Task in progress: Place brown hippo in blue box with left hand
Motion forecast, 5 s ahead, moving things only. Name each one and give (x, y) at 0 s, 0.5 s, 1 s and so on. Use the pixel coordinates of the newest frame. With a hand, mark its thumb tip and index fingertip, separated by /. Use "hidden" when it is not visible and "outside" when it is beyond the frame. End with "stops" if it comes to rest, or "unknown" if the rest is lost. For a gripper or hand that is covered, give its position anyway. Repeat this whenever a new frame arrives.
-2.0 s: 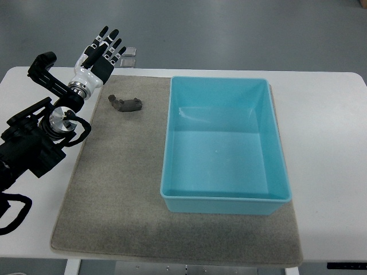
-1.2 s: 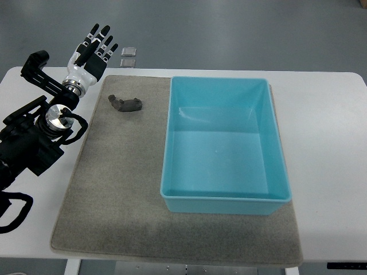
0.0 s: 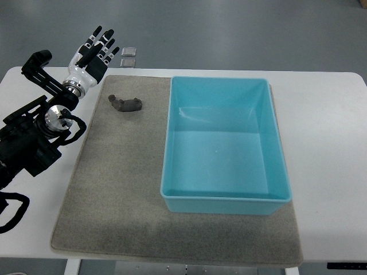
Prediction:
left robot hand: (112, 31)/(101, 26) (137, 54)/(124, 35) (140, 69)/(132, 38) (140, 94)/(141, 59) (138, 115)/(150, 78) (133, 119)/(148, 82) (132, 119)/(149, 85) (129, 117)/(146, 85) (126, 114)/(146, 81) (125, 115)/(143, 86) (126, 111)/(139, 93)

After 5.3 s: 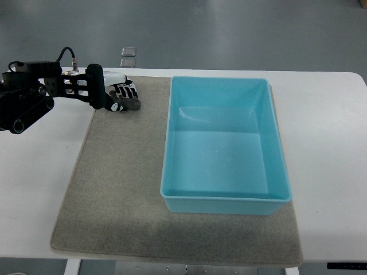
brown toy hippo: (125, 104) (128, 92) (132, 81) (166, 85) (200, 89) (212, 119) (210, 135) (206, 143) stops
left robot hand: (126, 109)/(136, 97) (130, 98)/(140, 87) (134, 87)/(143, 76) (167, 92)/(179, 80) (200, 97)/(214, 84) (211, 117)/(229, 101) (202, 110)/(225, 76) (185, 89)/(205, 40) (152, 51)/(148, 5) (133, 30)/(110, 0) (135, 30)/(113, 13)

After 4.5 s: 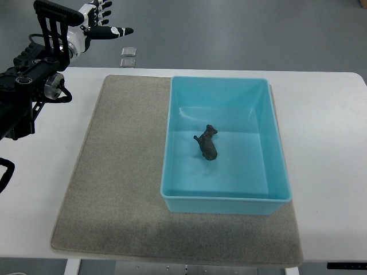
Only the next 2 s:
left robot hand: (133, 30)/(110, 0) (135, 30)/(113, 13) (134, 19)/(121, 9) stops

